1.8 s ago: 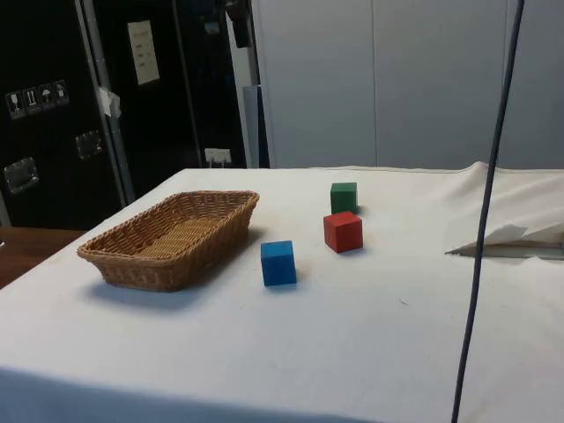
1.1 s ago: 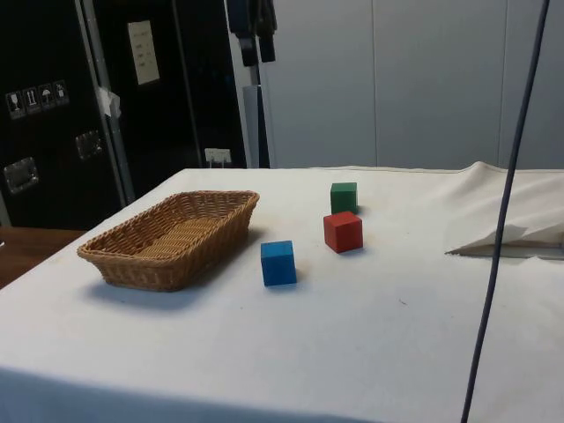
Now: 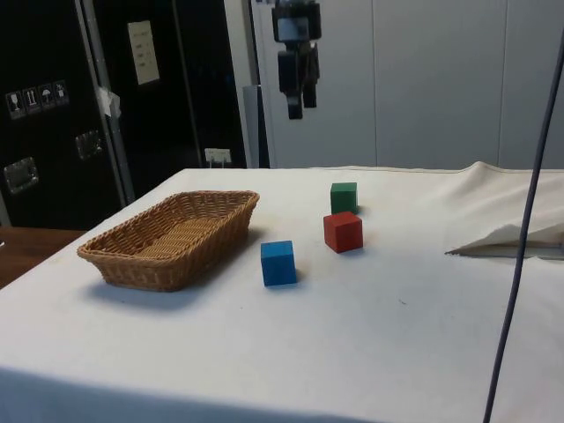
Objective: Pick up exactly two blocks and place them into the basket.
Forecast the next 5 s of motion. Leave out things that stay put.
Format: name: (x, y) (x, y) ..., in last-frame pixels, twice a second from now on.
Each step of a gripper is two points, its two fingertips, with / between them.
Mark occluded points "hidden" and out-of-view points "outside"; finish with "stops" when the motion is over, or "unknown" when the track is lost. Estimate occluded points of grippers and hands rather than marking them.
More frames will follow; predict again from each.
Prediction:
green cube: (344, 198) (344, 198) (344, 198) (344, 198) (344, 198) (344, 198) (344, 198) (343, 194) (330, 176) (309, 159) (286, 142)
black robot gripper: (295, 118)/(310, 107) (312, 140)/(325, 127) (327, 160)/(337, 146) (333, 173)/(342, 157) (340, 186)/(346, 169) (344, 199)/(348, 180) (340, 205)/(345, 188) (338, 201)/(343, 189) (326, 183)/(331, 172) (304, 166)/(310, 155) (280, 147)/(287, 138)

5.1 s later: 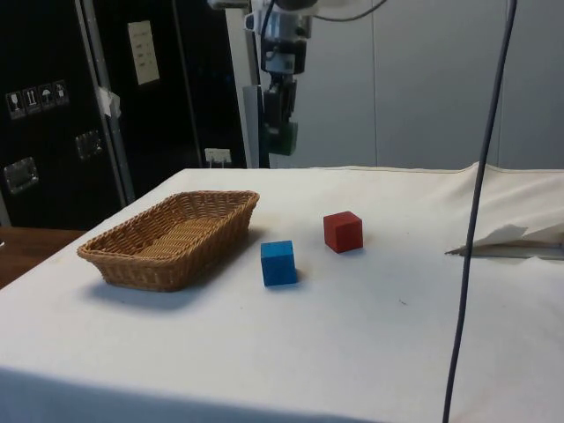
green cube: (281, 138) (267, 135) (245, 134) (215, 145) (185, 170) (170, 207) (168, 231) (165, 241) stops
black robot gripper: (275, 144)/(283, 135) (260, 141)/(269, 131) (237, 139)/(248, 130) (205, 150)/(217, 140) (174, 178)/(188, 165) (159, 215)/(174, 200) (157, 234)/(174, 217) (151, 232)/(173, 212) (146, 220)/(170, 200) (165, 202)/(186, 183) (190, 183)/(208, 166)

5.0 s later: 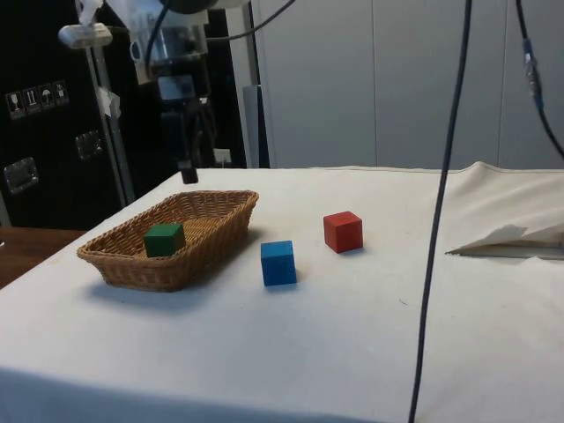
blue cube: (279, 263) (279, 263) (279, 263) (279, 263) (279, 263) (279, 263) (276, 254) (273, 243) (258, 211) (238, 178) (220, 163)
black robot gripper: (190, 183)/(208, 166) (217, 204)/(232, 184) (243, 224)/(255, 202) (258, 242)/(267, 218) (265, 258)/(271, 232) (273, 274)/(275, 247) (272, 268)/(274, 243) (270, 257)/(272, 236) (256, 224)/(258, 206) (235, 189)/(238, 173) (217, 174)/(223, 159)

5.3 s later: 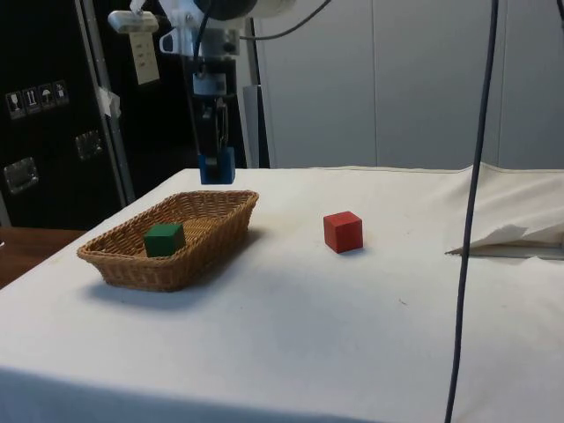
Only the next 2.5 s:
blue cube: (217, 166) (214, 178) (210, 192) (209, 211) (209, 219) (209, 219)
black robot gripper: (212, 176)/(219, 161) (207, 189)/(216, 173) (203, 203)/(212, 187) (202, 216)/(213, 198) (199, 220)/(215, 200) (207, 203)/(223, 184)

